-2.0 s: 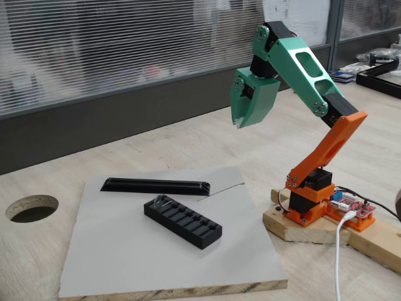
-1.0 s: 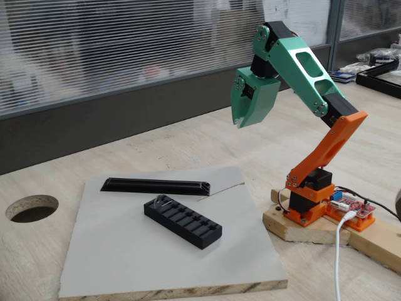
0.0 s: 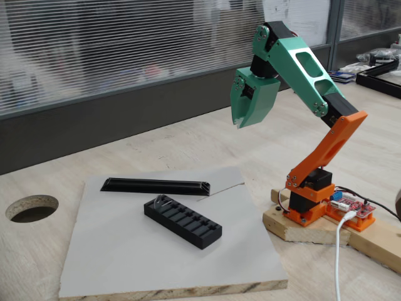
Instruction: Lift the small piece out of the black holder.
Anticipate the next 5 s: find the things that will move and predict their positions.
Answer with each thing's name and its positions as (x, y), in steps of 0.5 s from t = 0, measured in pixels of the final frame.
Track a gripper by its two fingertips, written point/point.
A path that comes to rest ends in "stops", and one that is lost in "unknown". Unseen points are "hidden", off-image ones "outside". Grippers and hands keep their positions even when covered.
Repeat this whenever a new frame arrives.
gripper: (253, 130)/(252, 129) (253, 130)/(252, 129) (253, 130)/(253, 129) (253, 131)/(252, 130) (240, 151)/(239, 151) (227, 177)/(226, 176) (200, 173)/(199, 172) (186, 200)/(185, 199) (170, 187)/(169, 186) (170, 192)/(169, 191) (169, 192)/(168, 192)

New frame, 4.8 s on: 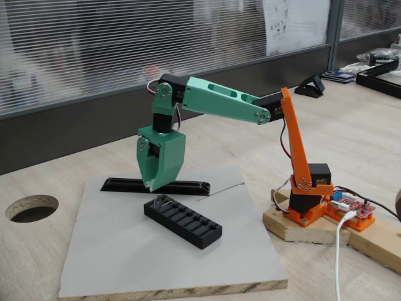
gripper: (169, 193)/(168, 192) (169, 193)/(168, 192) (169, 194)/(156, 182) (162, 203)/(149, 191) (153, 202)/(142, 188) (153, 207)/(141, 193) (160, 207)/(147, 194) (160, 208)/(147, 195) (164, 215)/(152, 202) stops

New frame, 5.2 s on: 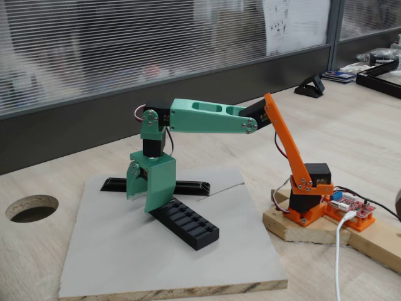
small metal bracket: hidden hidden hidden hidden hidden (166, 199) (166, 199) (165, 195) (162, 181) (161, 157) (165, 140)
gripper: (164, 215)/(155, 202) (164, 215)/(155, 202) (164, 215)/(160, 209) (164, 215)/(160, 209) (164, 215)/(161, 209) (164, 211)/(164, 211) (164, 211)/(164, 211) (162, 202)/(162, 202) (157, 184)/(157, 184) (156, 157)/(156, 157) (160, 133)/(160, 133)

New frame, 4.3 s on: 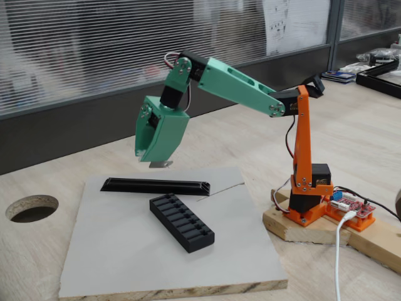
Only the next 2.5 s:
small metal bracket: (160, 163) (163, 146) (167, 128) (169, 118) stops
gripper: (156, 168)/(156, 168) (159, 138)/(159, 138) (162, 125)/(162, 125) (164, 120)/(164, 120) stops

